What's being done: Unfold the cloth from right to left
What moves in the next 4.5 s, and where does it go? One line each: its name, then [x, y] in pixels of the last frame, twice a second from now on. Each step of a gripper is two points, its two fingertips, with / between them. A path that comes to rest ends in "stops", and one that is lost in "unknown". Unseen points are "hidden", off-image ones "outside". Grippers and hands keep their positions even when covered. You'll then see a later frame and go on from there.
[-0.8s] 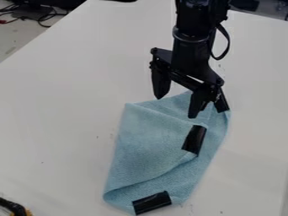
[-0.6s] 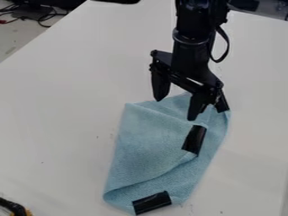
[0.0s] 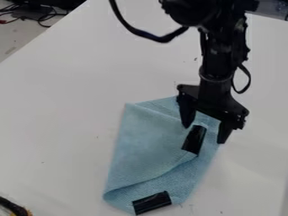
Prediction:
light blue cloth with black tape: [166, 148] [171, 146] [174, 146] [175, 148] [177, 150] [171, 152] [164, 150] [157, 148] [154, 147] [154, 147]
black robot gripper: [186, 128]/[220, 143] [196, 137]/[225, 147] [200, 138]/[213, 142] [198, 136]/[205, 137] [184, 123]/[191, 125] [125, 127]/[131, 129] [99, 118]/[106, 121] [74, 110]/[81, 112] [55, 103]/[77, 111] [77, 98]/[108, 109]

